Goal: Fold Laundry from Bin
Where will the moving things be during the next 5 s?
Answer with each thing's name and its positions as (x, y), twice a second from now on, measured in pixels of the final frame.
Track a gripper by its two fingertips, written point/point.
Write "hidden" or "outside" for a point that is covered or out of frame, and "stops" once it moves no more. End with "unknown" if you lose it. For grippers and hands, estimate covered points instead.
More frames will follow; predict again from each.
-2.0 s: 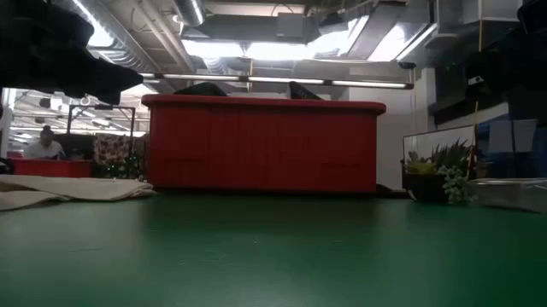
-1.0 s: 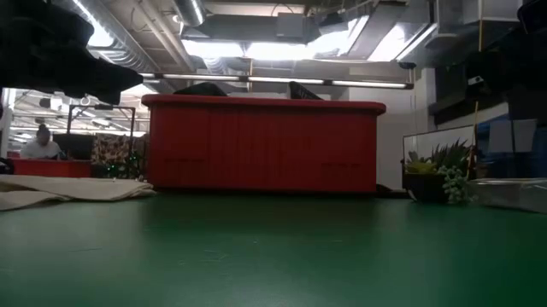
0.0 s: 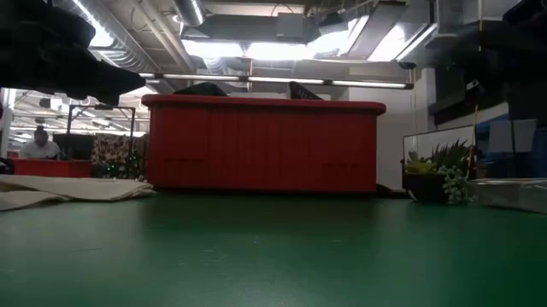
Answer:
khaki trousers: (295, 136) (295, 136) (295, 136) (295, 136) (295, 136) (295, 136) (295, 136) (295, 136) (295, 135) (303, 109) (311, 74)
left gripper: (145, 80)/(145, 84) (146, 77)/(146, 81) (147, 75)/(146, 78) (148, 68)/(147, 72) (148, 67)/(147, 71) (148, 67)/(147, 71) (148, 67)/(147, 71) (148, 67)/(147, 71) (148, 67)/(147, 71) (148, 67)/(147, 71) (146, 49)/(146, 54)
right gripper: (423, 51)/(423, 56) (430, 41)/(430, 45) (436, 31)/(437, 35) (420, 11)/(421, 15) outside outside (291, 54)/(293, 82) (290, 73)/(293, 96) (290, 78)/(293, 90) outside outside

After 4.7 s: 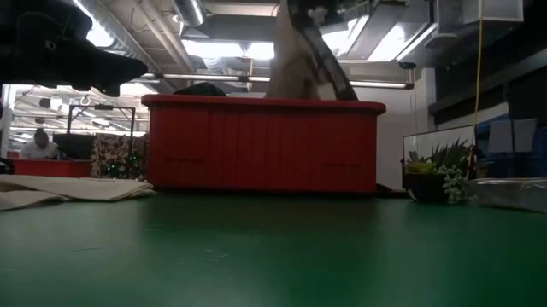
khaki trousers: (308, 92) (314, 62) (319, 40) (334, 44) (353, 62) (376, 115) (312, 80) (345, 112) (369, 132) stops
left gripper: (148, 67)/(147, 71) (144, 37)/(145, 42) (139, 19)/(143, 26) (138, 14)/(144, 25) (138, 16)/(146, 32) (144, 34)/(145, 56) (151, 68)/(160, 91) (159, 69)/(168, 92) (182, 70)/(189, 92) (214, 77)/(220, 98) (232, 81)/(236, 99)

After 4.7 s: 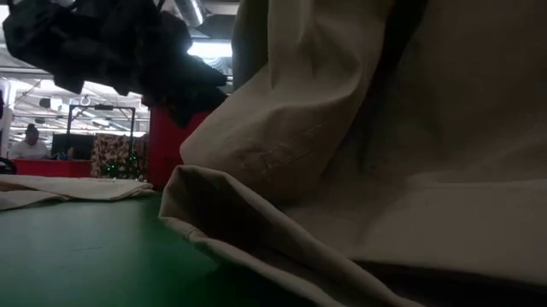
khaki trousers: (372, 132) (373, 134) (375, 135) (353, 142) (294, 155) (244, 168) (230, 172) (225, 172) (223, 177) stops
left gripper: (227, 79)/(232, 101) (236, 82)/(239, 97) (244, 85)/(245, 94) (230, 90)/(229, 96) (182, 101)/(181, 106) (147, 117)/(144, 121) (151, 134)/(146, 136) (150, 136)/(144, 138) (151, 141)/(142, 139) (156, 134)/(144, 131) (175, 102)/(166, 108)
right gripper: outside outside outside outside outside (374, 48)/(379, 49) (355, 92)/(360, 92) (347, 99)/(352, 99) (340, 101)/(345, 103) (340, 98)/(345, 100) (364, 87)/(367, 86)

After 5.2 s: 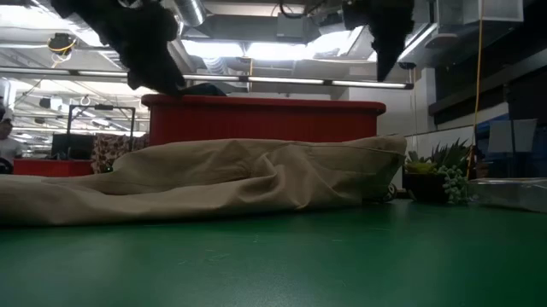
khaki trousers: (222, 181) (222, 181) (222, 181) (222, 181) (222, 181) (222, 180) (219, 174) (208, 146) (217, 124) (219, 126) (208, 132)
left gripper: (186, 84)/(179, 96) (115, 78)/(83, 88) (75, 107)/(56, 96) (75, 122)/(48, 103) (39, 161)/(16, 166) (11, 174)/(4, 178) outside outside outside outside outside
right gripper: (379, 82)/(382, 80) (392, 85)/(398, 84) (397, 70)/(414, 59) (402, 61)/(425, 50) (403, 59)/(428, 48) (416, 63)/(443, 53) (440, 88)/(459, 83) (443, 128)/(455, 128) (434, 157)/(443, 158) (420, 182)/(431, 185) (376, 194)/(385, 189)

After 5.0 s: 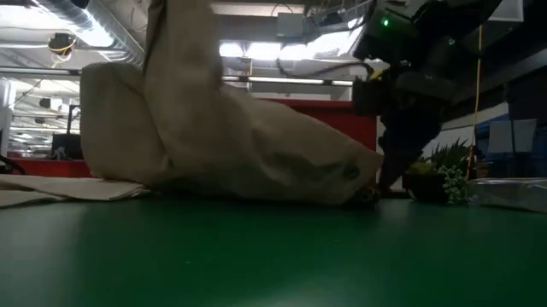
khaki trousers: (208, 132) (194, 137) (190, 140) (197, 129) (204, 119) (204, 129) (208, 122) (222, 96) (236, 127) (241, 134) (240, 139)
left gripper: outside outside outside outside outside (171, 10)/(168, 15) (163, 5)/(160, 10) (157, 4)/(155, 9) (162, 21)/(158, 26) (164, 29)/(161, 34) (165, 31)/(162, 36)
right gripper: (376, 194)/(385, 189) (338, 171)/(323, 200) (310, 154)/(313, 193) (317, 115)/(320, 138) (324, 76)/(327, 83) (322, 112)/(324, 116) (316, 78)/(319, 82) (316, 0)/(320, 3) (335, 59)/(338, 63) (334, 78)/(337, 82) (356, 68)/(359, 81)

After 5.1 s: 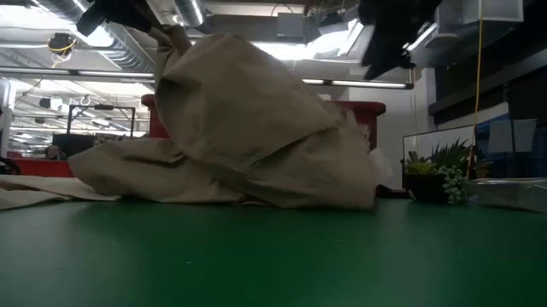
khaki trousers: (239, 140) (238, 142) (238, 142) (238, 142) (238, 142) (238, 140) (245, 125) (270, 100) (276, 108) (275, 119) (273, 134)
left gripper: (165, 31)/(162, 36) (165, 31)/(162, 36) (165, 31)/(162, 36) (165, 31)/(162, 36) (165, 31)/(162, 36) (164, 27)/(161, 32) (162, 13)/(159, 18) outside outside outside outside
right gripper: (362, 65)/(365, 80) (399, 96)/(401, 129) (410, 119)/(399, 161) (393, 149)/(387, 179) (371, 181)/(374, 196) (359, 173)/(364, 179) (357, 90)/(362, 96) outside outside outside outside

